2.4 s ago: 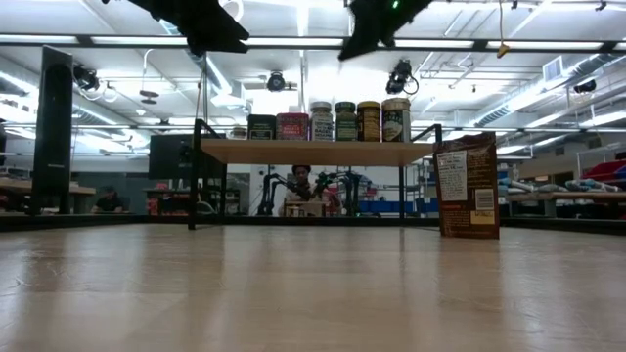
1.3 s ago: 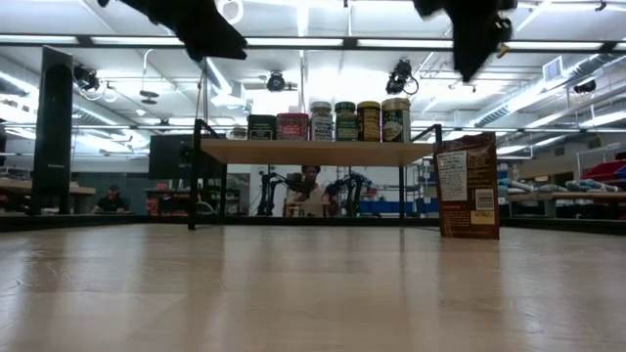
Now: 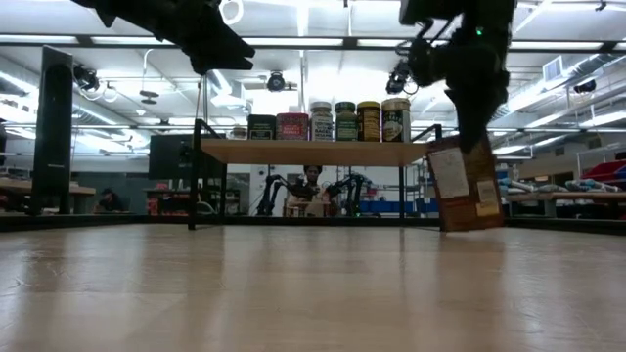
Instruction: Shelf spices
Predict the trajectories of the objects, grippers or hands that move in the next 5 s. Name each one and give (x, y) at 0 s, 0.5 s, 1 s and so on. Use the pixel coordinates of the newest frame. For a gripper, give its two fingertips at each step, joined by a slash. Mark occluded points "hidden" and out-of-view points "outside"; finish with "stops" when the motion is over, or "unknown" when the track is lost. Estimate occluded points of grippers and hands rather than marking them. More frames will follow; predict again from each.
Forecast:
brown spice pouch: (465, 184) (398, 90) (399, 97) (391, 109) (385, 116) stops
robot's left gripper: (252, 67)/(254, 54) (252, 68)/(255, 54) (252, 68)/(255, 53) (251, 70)/(254, 55) (252, 68)/(255, 53) (252, 68)/(255, 53) (252, 68)/(255, 53) (252, 68)/(255, 54) (252, 68)/(255, 54) (252, 68)/(255, 54) (252, 79)/(256, 65)
robot's right gripper: (464, 151)/(464, 152) (405, 67)/(405, 67) (404, 76)/(404, 76) (391, 97)/(391, 97) (388, 97)/(388, 97) (387, 96)/(387, 96) (385, 95)/(386, 95) (386, 95)/(387, 96) (387, 96)/(388, 96) (381, 73)/(382, 74) (352, 26)/(354, 29)

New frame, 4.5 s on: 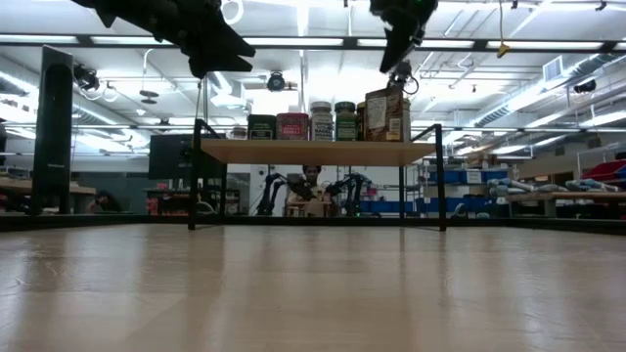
robot's left gripper: (252, 68)/(255, 54) (252, 79)/(256, 65) (202, 9)/outside (166, 11)/outside (174, 21)/(174, 4) (175, 23)/(175, 4) (175, 24)/(175, 8) (175, 26)/(175, 9) stops
robot's right gripper: (381, 73)/(382, 74) (352, 26)/(354, 29) outside (420, 4)/(420, 4) (413, 72)/(416, 73) (405, 110)/(406, 110) (407, 111)/(407, 111) (399, 112)/(407, 113) (395, 114)/(405, 117) (387, 105)/(394, 109) (390, 109)/(398, 113)

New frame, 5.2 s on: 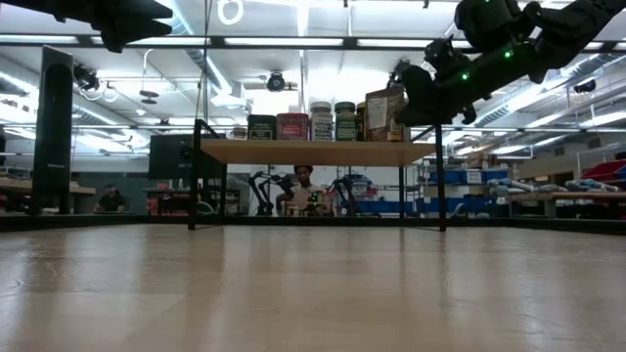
brown spice pouch: (384, 117) (383, 116) (382, 115) (383, 115) (385, 114) (396, 110) (414, 110) (413, 111) (412, 112) (411, 114) (406, 114)
robot's left gripper: (174, 32)/(175, 16) (174, 31)/(175, 16) (175, 27)/(175, 11) (175, 27)/(175, 11) (175, 28)/(175, 12) (174, 35)/(175, 20) (174, 35)/(175, 20) (174, 36)/(175, 20) (174, 36)/(175, 20) (180, 44)/(182, 29) (184, 44)/(186, 30)
robot's right gripper: (395, 120)/(404, 123) (390, 115)/(402, 120) (384, 106)/(394, 112) (385, 94)/(390, 97) (390, 91)/(390, 91) (405, 81)/(405, 81) (418, 78)/(418, 78) (419, 81)/(419, 81) (420, 83)/(420, 83) (417, 86)/(417, 86) (409, 90)/(409, 90)

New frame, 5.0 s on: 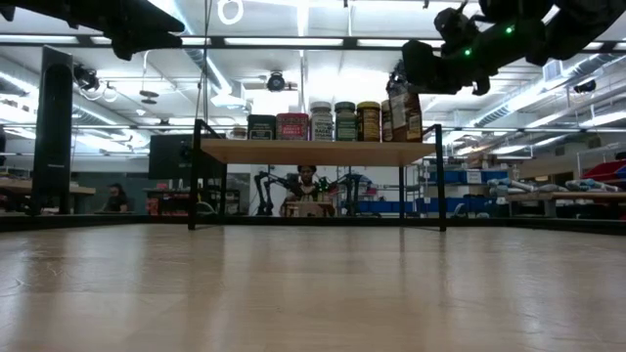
robot's left gripper: (184, 44)/(186, 30) (184, 45)/(186, 31) (184, 46)/(186, 32) (184, 45)/(186, 32) (176, 14)/outside outside (160, 56)/(157, 41) (185, 103)/(185, 91) (179, 104)/(178, 93) (172, 108)/(172, 98) (175, 115)/(176, 106)
robot's right gripper: (409, 90)/(409, 90) (404, 92)/(404, 92) (402, 88)/(405, 89) (406, 62)/(415, 63) outside outside (473, 38)/(473, 38) (471, 73)/(471, 73) (478, 81)/(478, 81) (482, 90)/(482, 90) (482, 96)/(482, 96)

